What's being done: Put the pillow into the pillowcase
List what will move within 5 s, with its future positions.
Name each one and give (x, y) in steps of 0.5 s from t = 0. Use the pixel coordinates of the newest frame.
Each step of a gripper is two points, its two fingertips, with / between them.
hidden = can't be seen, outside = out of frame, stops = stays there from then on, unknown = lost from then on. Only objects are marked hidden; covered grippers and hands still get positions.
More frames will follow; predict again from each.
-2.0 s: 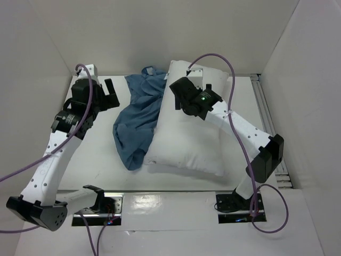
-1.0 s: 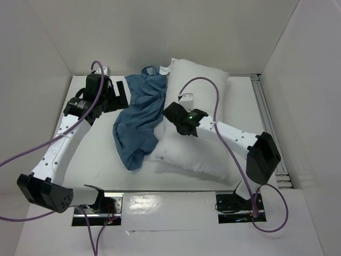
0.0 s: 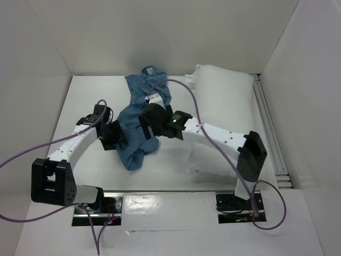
white pillow: (225, 123) (225, 123) (225, 123) (225, 123) (225, 123) (225, 123) (226, 123) (233, 122) (245, 119) stops
blue pillowcase: (141, 117) (140, 112) (142, 95) (142, 84) (141, 113) (144, 133) (142, 140) (142, 138) (143, 136) stops
robot's left gripper: (117, 148)/(126, 143) (119, 128)/(119, 128) (103, 76)/(103, 76) (83, 48)/(83, 48) (85, 51)/(85, 51) (94, 92)/(106, 83) (107, 141)/(117, 133) (119, 137)/(119, 137) (119, 125)/(119, 125) (118, 125)/(118, 125) (116, 123)/(116, 123)
robot's right gripper: (149, 131)/(167, 124) (149, 147)/(154, 144) (160, 81)/(160, 81) (186, 47)/(186, 47) (176, 40)/(176, 40) (147, 86)/(162, 82) (175, 118)/(185, 116) (212, 122)/(220, 122) (175, 150)/(190, 144) (181, 153)/(181, 153) (184, 139)/(184, 139)

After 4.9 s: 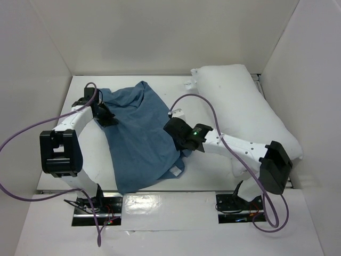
blue pillowcase: (142, 135) (150, 127) (155, 121) (153, 120) (151, 117) (145, 112) (138, 106) (135, 102) (139, 112) stops
robot's left gripper: (116, 123)/(116, 123) (113, 108)/(122, 101) (124, 135)/(132, 133) (136, 163)/(146, 159) (133, 140)/(133, 140) (123, 131)/(123, 131) (110, 107)/(110, 107) (83, 104)/(84, 104) (120, 124)/(122, 124) (136, 134)/(141, 134) (126, 132)/(132, 131)
robot's right gripper: (181, 143)/(181, 143) (207, 117)/(207, 117) (193, 116)/(203, 116) (188, 131)/(204, 130) (190, 122)/(208, 122) (188, 131)/(203, 131) (175, 103)/(175, 103) (181, 93)/(181, 93) (180, 104)/(189, 105) (161, 131)/(174, 129) (155, 145)/(159, 144)

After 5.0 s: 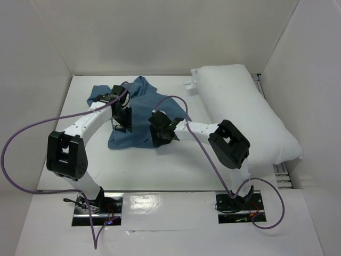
white pillow: (245, 119) (245, 119) (245, 119) (245, 119) (245, 119) (245, 119) (245, 119) (242, 120) (226, 136) (219, 146) (216, 150)
blue pillowcase: (140, 114) (142, 116) (143, 117) (144, 117) (144, 118) (145, 118) (147, 118) (147, 118) (145, 117) (142, 114) (140, 112)
robot's left gripper: (126, 132)/(131, 131) (138, 138)/(147, 139) (153, 142)/(161, 143) (158, 142)/(161, 143) (152, 131)/(152, 131) (153, 103)/(153, 103) (154, 98)/(154, 98) (152, 98)/(152, 98) (141, 94)/(141, 94) stops
robot's right gripper: (154, 145)/(160, 144) (166, 148)/(166, 148) (172, 149)/(172, 149) (172, 148)/(172, 148) (175, 150)/(175, 150) (170, 132)/(186, 130) (200, 87)/(218, 89) (214, 95)/(214, 95) (207, 119)/(207, 119) (184, 142)/(197, 137) (158, 125)/(177, 120)

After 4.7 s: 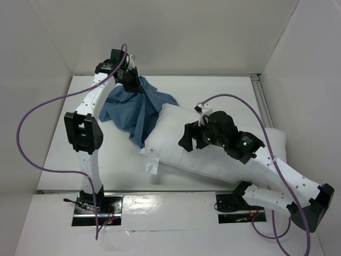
white pillow: (216, 149) (216, 150) (216, 152) (212, 152) (210, 147) (212, 144) (213, 143) (213, 143) (212, 145) (212, 145) (211, 135)
blue pillowcase: (141, 113) (139, 112) (139, 111) (139, 110) (138, 108) (138, 108) (137, 107) (137, 107) (137, 107) (136, 106) (134, 103)
robot's left gripper: (144, 92)/(144, 92) (142, 94)/(142, 94) (141, 94)/(141, 94) (141, 93)/(141, 93) (140, 109)/(140, 109) (141, 111)/(141, 111) (142, 111)/(142, 111) (144, 113)/(144, 113) (142, 113)/(142, 113) (138, 112)/(138, 112) (138, 111)/(138, 111)
robot's right gripper: (179, 142)/(192, 136) (153, 136)/(170, 131) (165, 140)/(165, 140) (161, 153)/(161, 153) (160, 122)/(160, 122) (168, 115)/(168, 115) (168, 113)/(168, 113) (163, 111)/(174, 111) (147, 139)/(162, 127) (155, 144)/(155, 144) (158, 115)/(158, 115)

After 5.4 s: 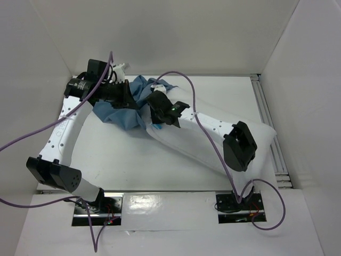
white pillow: (209, 132) (209, 131) (212, 132) (212, 132) (212, 132) (212, 132) (212, 131) (210, 128) (205, 122) (199, 119) (202, 121)
blue pillowcase: (131, 102) (135, 102) (137, 101) (134, 99) (134, 99) (134, 99) (134, 99) (133, 97) (128, 97) (120, 104) (121, 108)
robot's left gripper: (138, 108)/(138, 108) (143, 108)/(145, 108) (142, 108)/(144, 108) (130, 127)/(140, 125) (134, 121)/(141, 120) (138, 120)/(138, 120) (136, 119)/(136, 119) (134, 116)/(134, 116) (137, 106)/(137, 106) (136, 110)/(136, 110) (136, 112)/(144, 111)
robot's right gripper: (156, 118)/(156, 118) (155, 116)/(157, 116) (172, 101)/(183, 102) (164, 117)/(177, 114) (161, 120)/(174, 115) (148, 134)/(162, 124) (155, 128)/(156, 128) (157, 114)/(157, 114) (154, 98)/(154, 98) (146, 110)/(146, 110) (149, 124)/(149, 124)

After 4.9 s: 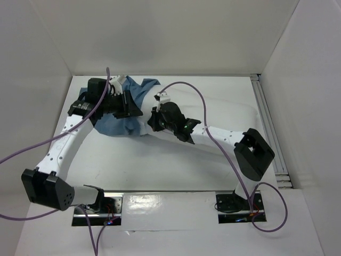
white pillow: (202, 121) (202, 121) (202, 121) (203, 121) (204, 121) (207, 122) (205, 123) (200, 126) (179, 139) (170, 138) (166, 137)
blue pillowcase: (120, 108) (122, 109) (121, 108) (122, 107) (126, 105) (127, 105) (130, 106) (132, 108) (136, 110) (128, 108) (117, 105)
robot's left gripper: (136, 114)/(142, 113) (131, 102)/(140, 101) (137, 103)/(139, 102) (153, 94)/(153, 94) (153, 94)/(153, 94) (156, 95)/(156, 95) (158, 96)/(158, 96) (177, 102)/(177, 102) (176, 109)/(176, 109) (159, 96)/(167, 97) (144, 103)/(159, 105)
robot's right gripper: (149, 122)/(149, 122) (149, 125)/(149, 125) (149, 125)/(149, 125) (149, 125)/(149, 125) (149, 125)/(149, 125) (173, 101)/(193, 102) (228, 113)/(244, 122) (217, 116)/(217, 116) (198, 136)/(198, 136) (190, 136)/(190, 136) (178, 133)/(184, 132)

